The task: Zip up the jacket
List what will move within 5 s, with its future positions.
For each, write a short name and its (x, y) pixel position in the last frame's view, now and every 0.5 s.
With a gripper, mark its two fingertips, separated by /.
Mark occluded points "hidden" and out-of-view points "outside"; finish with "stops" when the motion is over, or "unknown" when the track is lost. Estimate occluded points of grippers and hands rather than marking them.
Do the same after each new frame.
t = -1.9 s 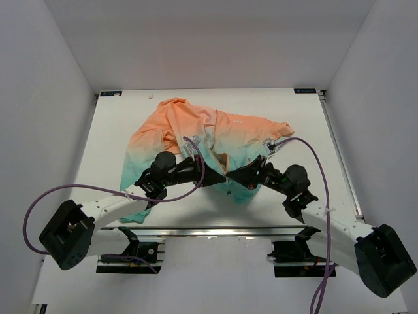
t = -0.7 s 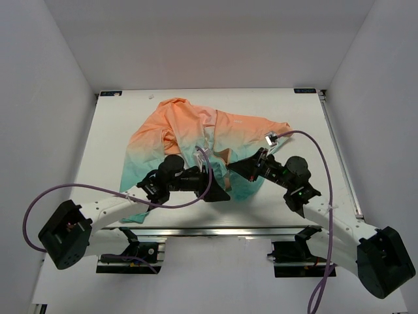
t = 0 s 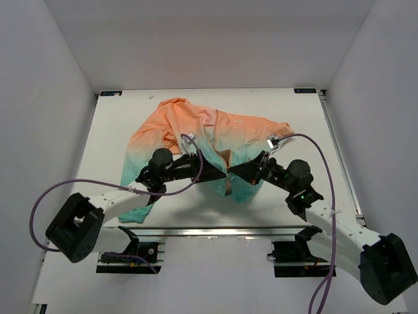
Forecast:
robot's left gripper: (221, 176)/(226, 175) (228, 173)/(229, 172) (227, 175)/(227, 175) (227, 176)/(227, 176) (223, 172)/(223, 172) (219, 176)/(219, 176) (219, 175)/(219, 175) (219, 176)/(219, 176) stops
robot's right gripper: (230, 168)/(230, 168) (230, 168)/(230, 168) (231, 168)/(231, 168) (231, 169)/(231, 169) (229, 171)/(235, 168) (235, 171)/(241, 166) (221, 178)/(228, 171) (220, 175)/(226, 170) (220, 175)/(222, 172) (222, 172)/(222, 172) (221, 174)/(225, 170)

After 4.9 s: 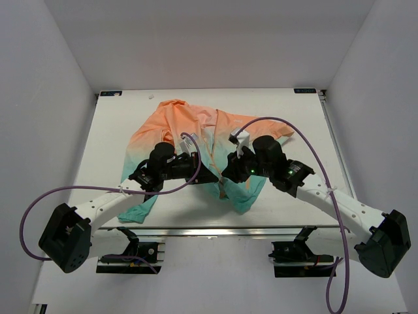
robot's left gripper: (218, 179)/(218, 179) (218, 180)/(218, 180) (219, 180)/(219, 180) (219, 181)/(219, 181) (216, 184)/(216, 184) (211, 186)/(211, 186) (206, 192)/(206, 192) (202, 204)/(202, 204) (200, 214)/(200, 214) (199, 215)/(199, 215) (194, 219)/(194, 219)
robot's right gripper: (221, 173)/(225, 170) (220, 175)/(223, 172) (221, 177)/(223, 175) (222, 176)/(222, 176) (222, 175)/(222, 175) (218, 175)/(218, 175) (214, 162)/(214, 162) (216, 141)/(216, 141) (214, 104)/(214, 104) (211, 99)/(211, 99) (215, 84)/(215, 84)

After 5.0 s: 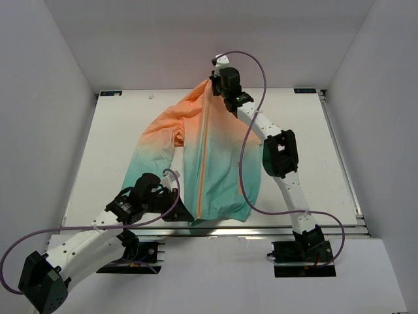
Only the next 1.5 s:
robot's left gripper: (193, 220)/(193, 220) (192, 225)/(192, 225) (189, 227)/(189, 227) (176, 202)/(195, 200)
robot's right gripper: (215, 82)/(215, 82) (222, 82)/(222, 82) (217, 81)/(219, 81) (225, 69)/(244, 66)

